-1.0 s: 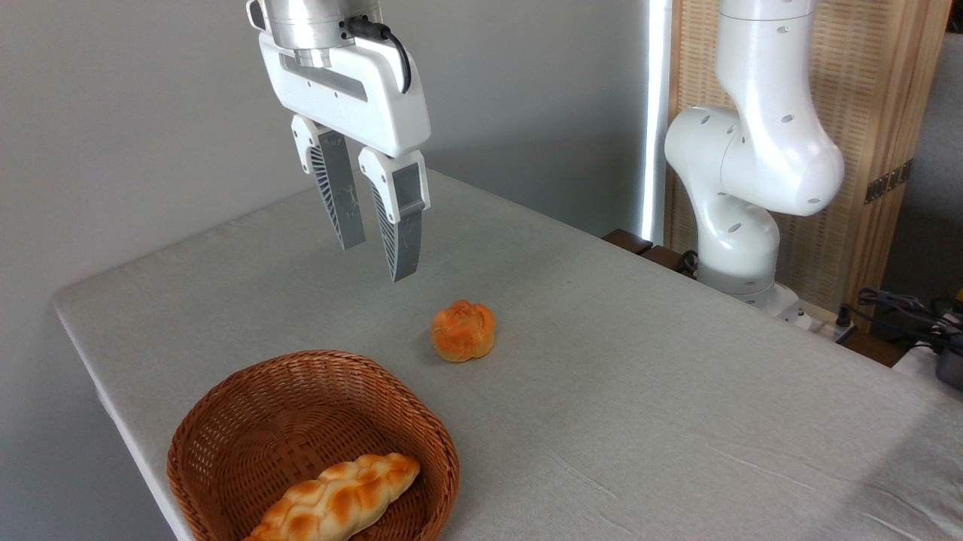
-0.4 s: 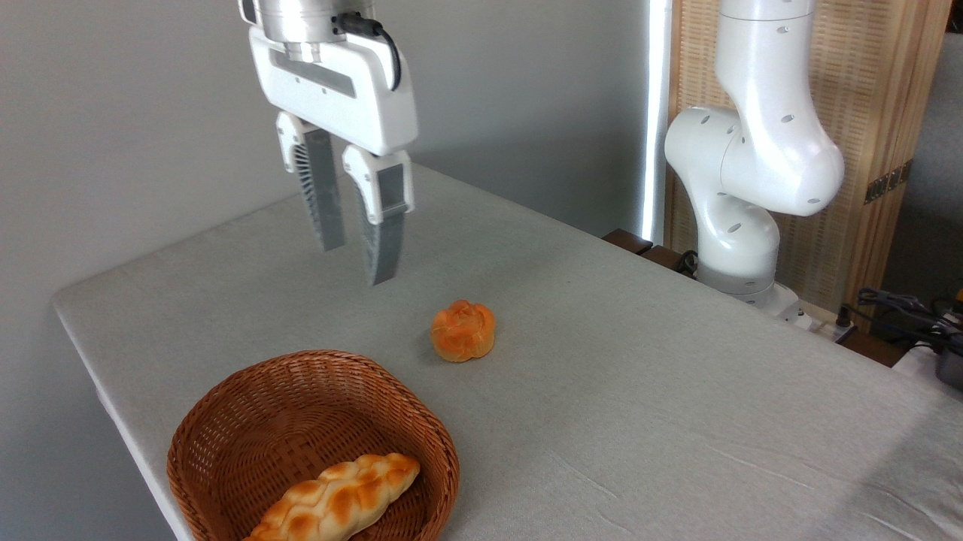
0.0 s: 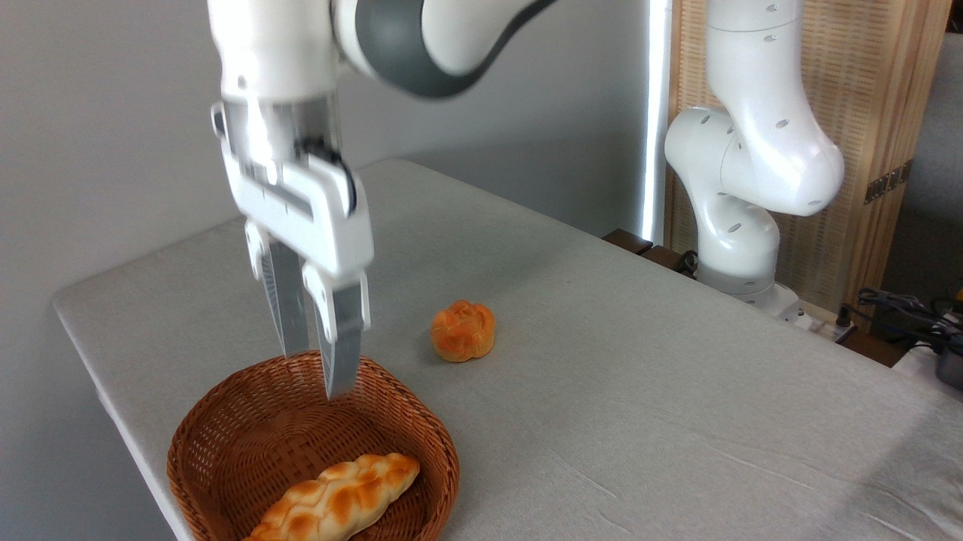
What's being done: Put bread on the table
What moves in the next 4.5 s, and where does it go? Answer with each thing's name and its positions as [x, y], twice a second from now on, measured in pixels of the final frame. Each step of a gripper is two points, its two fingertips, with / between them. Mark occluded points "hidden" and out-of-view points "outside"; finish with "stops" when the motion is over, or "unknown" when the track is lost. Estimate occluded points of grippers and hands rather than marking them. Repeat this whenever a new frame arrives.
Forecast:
long braided bread loaf: [330, 505] [330, 505] [331, 506] [305, 463] [456, 317] [483, 332] [510, 347] [525, 380] stops
robot gripper: [296, 361]/[339, 397] [318, 493]/[366, 538] [319, 500]/[352, 535] [298, 448]/[331, 482] [441, 308]/[474, 337] [469, 324]/[503, 353] [497, 340]/[531, 370] [450, 310]/[495, 341] [380, 243]/[432, 276] [361, 257]/[415, 292]

